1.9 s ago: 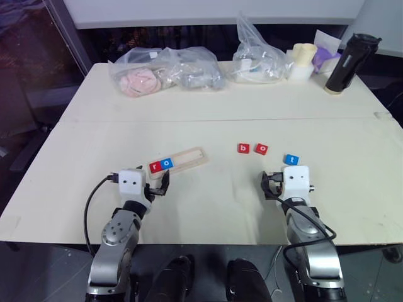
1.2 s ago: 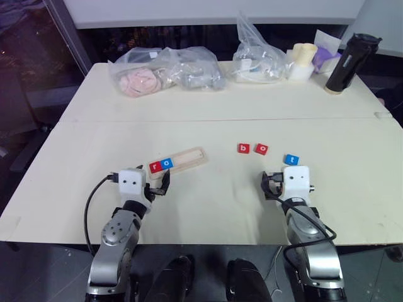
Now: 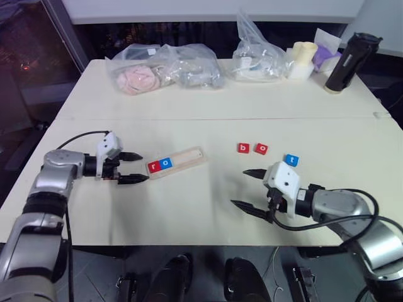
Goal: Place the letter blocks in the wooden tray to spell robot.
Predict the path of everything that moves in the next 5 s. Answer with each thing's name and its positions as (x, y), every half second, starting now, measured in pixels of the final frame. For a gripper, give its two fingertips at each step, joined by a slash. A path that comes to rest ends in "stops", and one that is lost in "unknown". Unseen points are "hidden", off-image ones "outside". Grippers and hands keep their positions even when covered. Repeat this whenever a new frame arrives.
wooden tray: (178, 163) (179, 162) (180, 162) (180, 162) (184, 164) (207, 180) (219, 189) (219, 191) (217, 190) stops
red letter r block: (154, 167) (157, 165) (158, 165) (159, 165) (162, 167) (184, 180) (196, 187) (196, 189) (193, 189) (191, 189) (190, 188)
blue letter o block: (165, 164) (168, 162) (169, 162) (169, 162) (173, 164) (196, 178) (208, 187) (208, 189) (206, 188) (203, 188) (202, 187)
left gripper: (143, 157)/(150, 177) (153, 157)/(158, 178) (159, 157)/(164, 179) (159, 158)/(165, 179) (162, 160)/(168, 180) (184, 172)/(187, 193) (197, 179)/(197, 202) (191, 173)/(193, 197) (175, 156)/(180, 182) (165, 144)/(173, 171) (173, 149)/(183, 178)
right gripper: (242, 172)/(230, 201) (244, 170)/(233, 200) (246, 169)/(235, 198) (246, 167)/(234, 196) (246, 166)/(234, 195) (251, 161)/(238, 189) (254, 159)/(241, 187) (255, 154)/(240, 182) (256, 143)/(239, 167) (257, 133)/(235, 152) (259, 138)/(229, 143)

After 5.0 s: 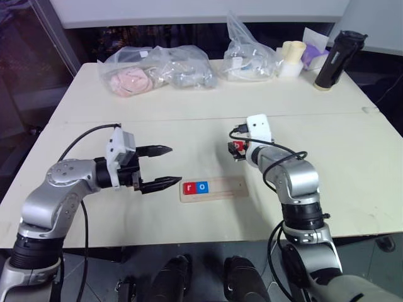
red letter b block: (238, 146) (238, 146) (236, 145) (246, 139) (271, 162) (274, 187) (275, 187) (269, 184) (263, 181) (243, 179) (218, 182)
left gripper: (173, 149)/(183, 178) (171, 152)/(182, 180) (170, 152)/(182, 180) (178, 152)/(189, 180) (181, 151)/(190, 179) (184, 152)/(192, 180) (183, 153)/(192, 182) (181, 154)/(190, 183) (179, 155)/(188, 185) (178, 157)/(187, 187) (178, 162)/(187, 191)
right gripper: (259, 138)/(229, 143) (255, 143)/(223, 144) (245, 145)/(228, 148) (253, 139)/(240, 142) (278, 161)/(265, 165) (278, 181)/(265, 190) (271, 167)/(258, 191) (266, 169)/(258, 189) (260, 171)/(258, 187) (240, 172)/(242, 187) (215, 176)/(217, 189)

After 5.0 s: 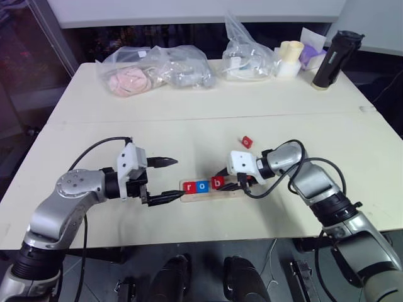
red letter b block: (218, 182) (215, 184) (214, 183) (213, 183) (213, 183) (212, 184) stops
right gripper: (215, 176)/(217, 189) (212, 177)/(214, 191) (210, 174)/(212, 196) (212, 147)/(210, 175) (217, 146)/(212, 172) (216, 147)/(211, 173) (215, 148)/(210, 174) (225, 138)/(215, 161) (262, 122)/(235, 136) (259, 125)/(236, 140) (255, 129)/(236, 145)

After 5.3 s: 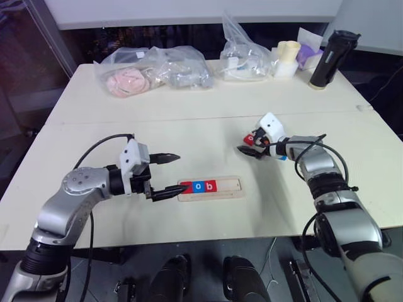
red letter o block: (249, 140) (248, 139) (259, 146) (279, 166) (283, 181) (283, 182) (283, 183) (282, 183) (273, 183) (238, 183) (226, 184)
right gripper: (253, 131)/(237, 147) (253, 133)/(240, 145) (264, 141)/(254, 149) (284, 163)/(272, 168) (289, 178)/(278, 185) (287, 176)/(284, 192) (286, 175)/(290, 199) (281, 175)/(284, 195) (270, 176)/(271, 190) (235, 176)/(236, 191) (223, 178)/(224, 192)

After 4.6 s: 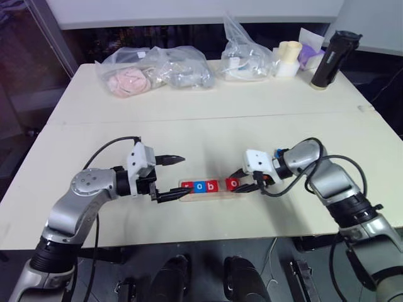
red letter o block: (232, 184) (225, 184) (224, 185) (223, 186) (223, 185) (223, 184) (222, 184) stops
blue letter t block: (281, 154) hidden hidden hidden hidden hidden (281, 154) (279, 154) (277, 154) (274, 155) (277, 174)
right gripper: (229, 177)/(230, 191) (222, 178)/(223, 192) (220, 175)/(223, 196) (219, 170)/(222, 196) (219, 166)/(221, 193) (232, 145)/(227, 170) (279, 131)/(255, 143) (296, 143)/(268, 145) (289, 150)/(267, 151) (281, 154)/(266, 155) (284, 173)/(271, 176)

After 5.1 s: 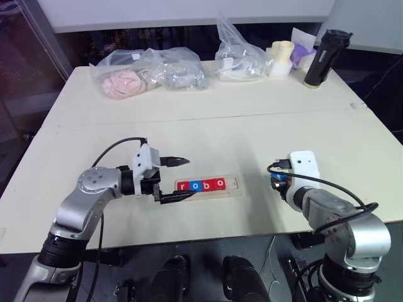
blue letter t block: (278, 178) (274, 184) (276, 184) (276, 184) (276, 184) (254, 178) (240, 180) (237, 182) stops
right gripper: (285, 178)/(271, 181) (288, 176)/(258, 183) (278, 156)/(276, 186) (275, 168)/(280, 196) (271, 173)/(276, 197) (249, 170)/(252, 187) (234, 173)/(237, 187) (231, 176)/(234, 189) (230, 175)/(233, 192) (234, 162)/(236, 185) (244, 152)/(244, 178)

